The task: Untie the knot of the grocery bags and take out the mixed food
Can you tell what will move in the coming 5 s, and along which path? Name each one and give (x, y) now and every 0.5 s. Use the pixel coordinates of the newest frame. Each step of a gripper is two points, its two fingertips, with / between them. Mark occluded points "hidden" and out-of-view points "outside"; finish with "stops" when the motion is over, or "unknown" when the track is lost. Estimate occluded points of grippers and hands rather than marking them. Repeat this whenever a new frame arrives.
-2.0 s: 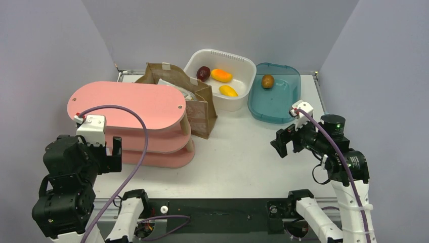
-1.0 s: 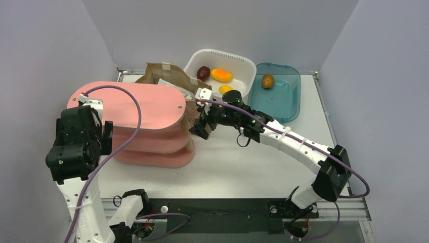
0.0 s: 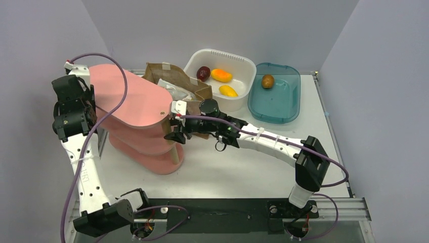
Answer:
pink three-tier shelf: (135, 120) (131, 115) (121, 111) (119, 107) stops
white plastic grocery bag: (174, 95) (174, 95) (174, 95) (174, 95) (174, 95) (174, 95) (174, 95) (174, 95) (175, 95) (178, 88) (179, 73)
robot's left gripper: (71, 107)/(84, 107) (70, 105)/(90, 104) (62, 115)/(85, 111) (67, 113)/(90, 107) (83, 96)/(103, 88) (102, 97)/(123, 96) (163, 69)/(177, 82) (175, 81)/(185, 92) (170, 103)/(175, 108) (170, 77)/(171, 78) (166, 60)/(168, 61)
robot's right gripper: (165, 136)/(166, 124) (148, 138)/(151, 129) (135, 137)/(140, 131) (132, 128)/(138, 123) (137, 136)/(152, 123) (156, 118)/(169, 101) (220, 84)/(237, 76) (237, 86)/(252, 83) (238, 90)/(252, 86) (237, 90)/(251, 87) (234, 89)/(247, 85)

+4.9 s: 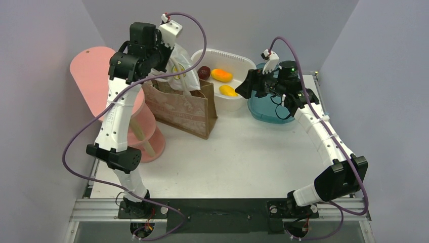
white plastic grocery bag: (179, 71) (179, 80) (178, 78) (177, 77) (182, 68) (187, 56) (207, 40) (246, 40) (239, 133) (227, 168) (231, 164)
robot's left gripper: (165, 59)/(167, 60) (167, 68)/(169, 69) (167, 68)/(168, 69) (171, 69)/(172, 70) (161, 69)/(169, 74) (155, 69)/(164, 76) (157, 61)/(166, 68) (158, 58)/(167, 66) (168, 76)/(176, 85) (182, 106)/(187, 116) (197, 144)/(199, 157)
robot's right gripper: (236, 90)/(249, 87) (199, 74)/(211, 68) (179, 79)/(190, 73) (180, 81)/(186, 76) (191, 68)/(192, 67) (196, 52)/(197, 52) (217, 35)/(218, 35) (258, 31)/(260, 31) (251, 121)/(252, 120) (234, 159)/(235, 159) (245, 137)/(258, 135)

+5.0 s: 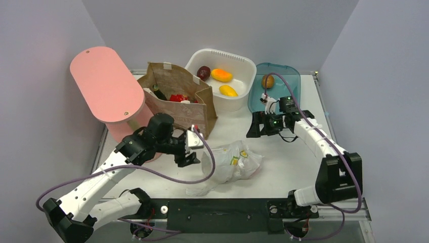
white plastic grocery bag: (231, 163) (233, 162) (237, 158) (240, 153) (230, 155) (222, 156) (223, 155) (220, 158) (218, 159) (215, 160) (215, 159)
robot's left gripper: (200, 148)/(200, 161) (225, 173)/(219, 186) (226, 167)/(226, 169) (238, 137)/(238, 138) (225, 158)/(225, 159) (225, 155)/(225, 156) (222, 156)/(222, 157) (206, 159)/(207, 161) (204, 156)/(205, 165) (218, 156)/(217, 166) (215, 155)/(214, 162)
robot's right gripper: (247, 136)/(260, 134) (260, 141)/(273, 133) (267, 149)/(282, 136) (273, 149)/(286, 134) (258, 163)/(265, 149) (240, 169)/(243, 153) (242, 157)/(242, 156) (256, 154)/(257, 153) (243, 162)/(249, 145) (232, 162)/(238, 149) (232, 158)/(232, 157)

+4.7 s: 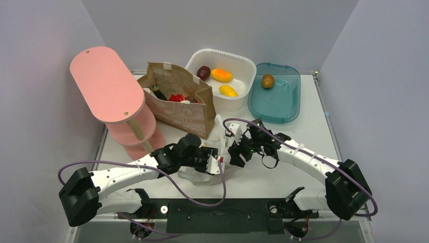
white plastic grocery bag: (213, 160) (216, 157) (219, 154) (216, 157) (212, 159) (214, 159) (219, 158) (223, 159) stops
robot's left gripper: (217, 155)/(216, 165) (213, 157)/(213, 158) (209, 155)/(209, 157) (203, 159)/(203, 160) (205, 159)/(205, 160) (205, 158)/(205, 159) (201, 155)/(201, 156) (196, 154)/(196, 157) (213, 148)/(213, 158) (212, 149)/(212, 150) (196, 154)/(196, 156)
robot's right gripper: (230, 163)/(235, 152) (233, 154)/(233, 153) (241, 147)/(241, 146) (249, 149)/(252, 144) (225, 160)/(230, 143) (227, 152)/(227, 150) (236, 145)/(237, 144) (243, 146)/(243, 145) (240, 148)/(241, 147) (242, 148)/(243, 147) (253, 150)/(255, 148)

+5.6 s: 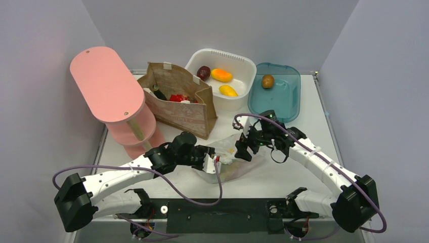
white plastic grocery bag: (227, 159) (227, 159) (227, 157) (231, 152) (234, 151) (236, 150) (239, 149) (239, 150) (236, 147) (233, 144) (232, 144)
robot's left gripper: (215, 153)/(213, 162) (213, 157)/(213, 159) (211, 153)/(211, 154) (196, 148)/(196, 149) (209, 139)/(210, 149) (217, 140)/(217, 141) (191, 149)/(191, 150) (197, 146)/(197, 147) (188, 157)/(186, 167) (225, 127)/(225, 129) (227, 138)/(227, 140)
robot's right gripper: (235, 155)/(240, 141) (235, 163)/(237, 146) (237, 154)/(237, 152) (251, 137)/(252, 136) (251, 138)/(251, 136) (252, 136)/(253, 135) (259, 139)/(265, 129) (246, 135)/(249, 129) (253, 117)/(254, 117) (243, 118)/(244, 117) (246, 115)/(247, 115)

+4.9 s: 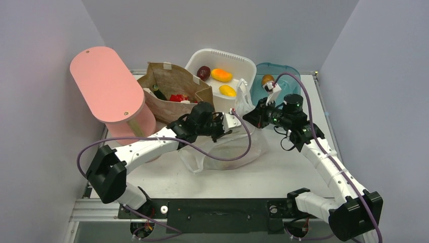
white plastic grocery bag: (231, 142) (237, 151) (237, 153) (234, 154) (229, 156) (227, 157) stops
robot's left gripper: (232, 131)/(232, 133) (207, 156)/(206, 165) (212, 145)/(213, 156) (214, 146)/(215, 153) (211, 153)/(211, 158) (200, 167)/(199, 170) (216, 151)/(215, 162) (224, 153)/(224, 164) (220, 169)/(220, 170) (215, 172)/(213, 179) (217, 162)/(217, 170)
robot's right gripper: (243, 117)/(244, 116) (260, 126)/(261, 126) (254, 133)/(267, 116) (242, 127)/(243, 125) (246, 163)/(246, 152) (245, 166)/(246, 147) (243, 167)/(242, 149) (246, 155)/(247, 151) (248, 143)/(250, 141) (241, 149)/(250, 137) (244, 168)/(246, 154)

